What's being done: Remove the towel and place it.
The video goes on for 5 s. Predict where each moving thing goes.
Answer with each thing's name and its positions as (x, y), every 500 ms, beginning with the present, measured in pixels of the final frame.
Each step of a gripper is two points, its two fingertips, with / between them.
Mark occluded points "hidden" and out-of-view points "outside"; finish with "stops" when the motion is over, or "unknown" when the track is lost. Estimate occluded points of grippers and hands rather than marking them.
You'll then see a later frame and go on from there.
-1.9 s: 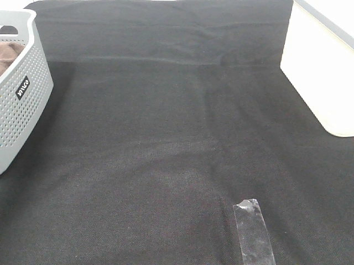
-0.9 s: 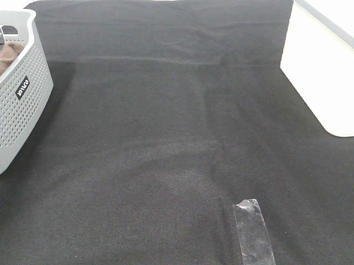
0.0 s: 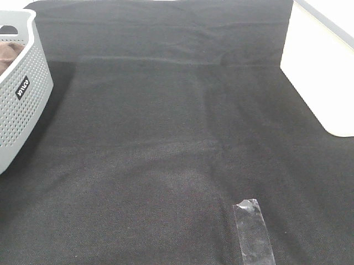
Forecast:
brown towel: (8, 56) (8, 56) (8, 56) (7, 52) (6, 49) (25, 50) (45, 52) (60, 51) (67, 51) (70, 54) (74, 56)
right gripper: outside outside outside outside outside outside outside (223, 36)/(235, 14) (145, 56)/(162, 31) (91, 91)/(113, 63) (97, 97)/(106, 87)

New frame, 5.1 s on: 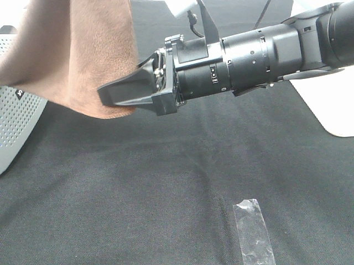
brown towel: (76, 57) (83, 47) (90, 38) (120, 43) (214, 68) (196, 56) (175, 51) (152, 51) (147, 49) (151, 45) (156, 42)

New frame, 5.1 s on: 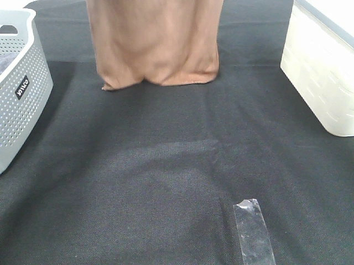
brown towel: (157, 41) (184, 42) (180, 42) (162, 44) (154, 69) (149, 100) (161, 146) (169, 185) (169, 191) stops
right gripper: outside outside outside outside outside (311, 77)/(309, 69) (324, 168)/(322, 160) outside outside outside outside

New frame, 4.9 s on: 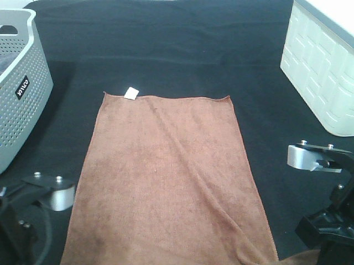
left gripper: outside outside outside (136, 234)/(93, 223) (103, 128)/(55, 123) (107, 118)/(62, 113) (110, 108)/(69, 103) (114, 105)/(76, 103) (118, 108)/(82, 108) (121, 110)/(87, 111) (121, 111)/(88, 112)
right gripper: outside outside outside (283, 194)/(330, 189) (277, 113)/(321, 103) (267, 98)/(307, 93) (256, 82)/(292, 83) (246, 85)/(279, 87) (236, 98)/(267, 101) (229, 103)/(257, 107) (224, 104)/(252, 107)

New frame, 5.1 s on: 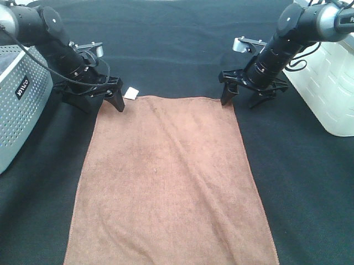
brown towel: (169, 188) (169, 188) (169, 188) (171, 188) (175, 182) (176, 168) (177, 164) (178, 166) (178, 169) stops
left gripper: (121, 111)/(88, 112) (136, 110)/(106, 111) (128, 113)/(118, 112) (120, 111)/(116, 109) (121, 89)/(118, 88) (124, 53)/(120, 52) (123, 44)/(120, 44) (125, 52)/(121, 52) (126, 61)/(123, 60) (128, 66)/(125, 65) (131, 69)/(127, 68)
right gripper: (223, 104)/(251, 107) (209, 105)/(236, 105) (220, 106)/(229, 105) (222, 101)/(225, 99) (226, 76)/(229, 75) (230, 51)/(233, 50) (234, 44)/(237, 44) (232, 54)/(235, 55) (230, 63)/(233, 64) (231, 66)/(234, 67) (232, 67)/(236, 68)

